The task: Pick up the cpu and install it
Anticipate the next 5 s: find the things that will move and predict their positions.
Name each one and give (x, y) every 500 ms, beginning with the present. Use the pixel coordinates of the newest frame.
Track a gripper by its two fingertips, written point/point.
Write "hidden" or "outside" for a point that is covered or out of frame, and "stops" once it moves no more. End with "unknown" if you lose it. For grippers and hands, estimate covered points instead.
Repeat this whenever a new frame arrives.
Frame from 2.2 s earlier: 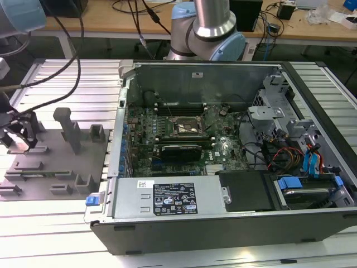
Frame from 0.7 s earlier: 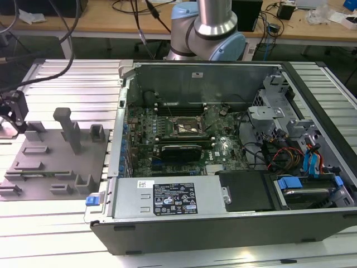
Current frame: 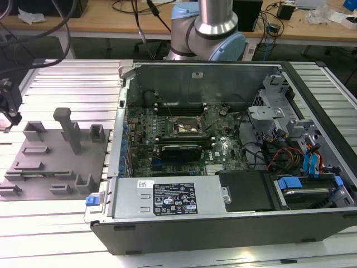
silver square CPU: (1, 123) (0, 118) (0, 115) hidden hidden hidden hidden hidden hidden hidden hidden
gripper: (21, 127)/outside (17, 120)/outside (14, 117)/outside (11, 112)/outside (6, 106)/outside (1, 98)/outside outside outside outside outside outside

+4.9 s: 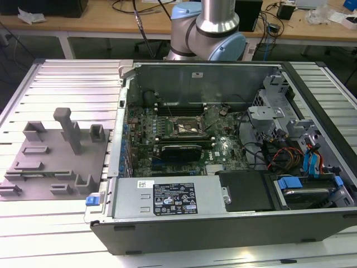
silver square CPU: hidden hidden hidden hidden (3, 51) (18, 51) (34, 51) (49, 52) (64, 52) (77, 52) (89, 52)
gripper: outside outside outside (4, 59)/outside (22, 59)/outside (36, 59)/(7, 59) (53, 59)/(25, 59) (67, 59)/(39, 59) (85, 59)/(57, 59) (101, 59)/(74, 59) (111, 59)/(83, 59)

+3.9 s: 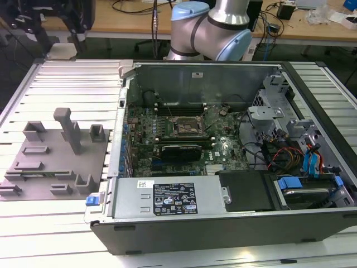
silver square CPU: (61, 52) (74, 52) (87, 52) (99, 52) (112, 52) (120, 54) (128, 56) (135, 59) (143, 62) (148, 68) (153, 75)
gripper: (81, 59)/(53, 59) (98, 59)/(70, 59) (108, 59)/(80, 59) (120, 59)/(93, 59) (129, 59)/(102, 59) (140, 59)/(113, 59) (153, 59)/(126, 59) (157, 59)/(130, 59) (158, 64)/(132, 64) (161, 72)/(136, 72) (165, 79)/(140, 80)

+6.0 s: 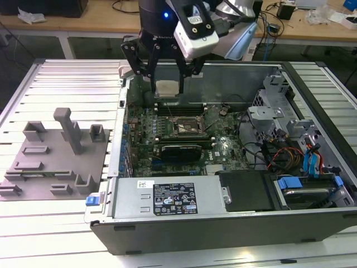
silver square CPU: (167, 89) (173, 93) (178, 98) (185, 102) stops
gripper: (179, 93)/(156, 93) (185, 98)/(162, 98) (189, 102)/(167, 102) (196, 107)/(175, 107) (199, 107)/(179, 107) (198, 105)/(178, 105) (197, 104)/(178, 104) (196, 103)/(177, 103) (195, 104)/(177, 105) (196, 106)/(178, 106) (196, 107)/(178, 108)

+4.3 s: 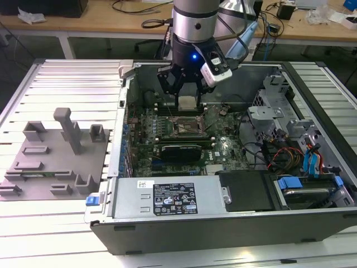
gripper: (196, 105)/(178, 106) (196, 107)/(178, 107) (196, 107)/(178, 108) (196, 107)/(178, 108) (196, 107)/(178, 108) (196, 107)/(178, 107) (196, 108)/(178, 107) (196, 109)/(179, 106) (196, 110)/(179, 106) stops

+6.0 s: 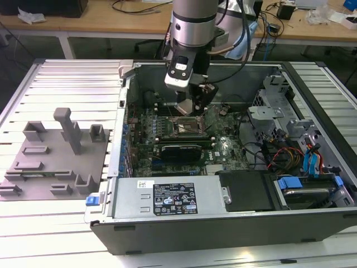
silver square CPU: (186, 107) (186, 108) (186, 108) (186, 108) (186, 110) (187, 112) (188, 114) (188, 116) (189, 118) (189, 120) (190, 121)
gripper: (195, 114)/(182, 105) (194, 115)/(183, 105) (193, 116)/(184, 105) (192, 117)/(185, 105) (190, 118)/(186, 106) (191, 123)/(188, 111) (192, 123)/(188, 111) (192, 125)/(189, 113) (192, 127)/(189, 115) stops

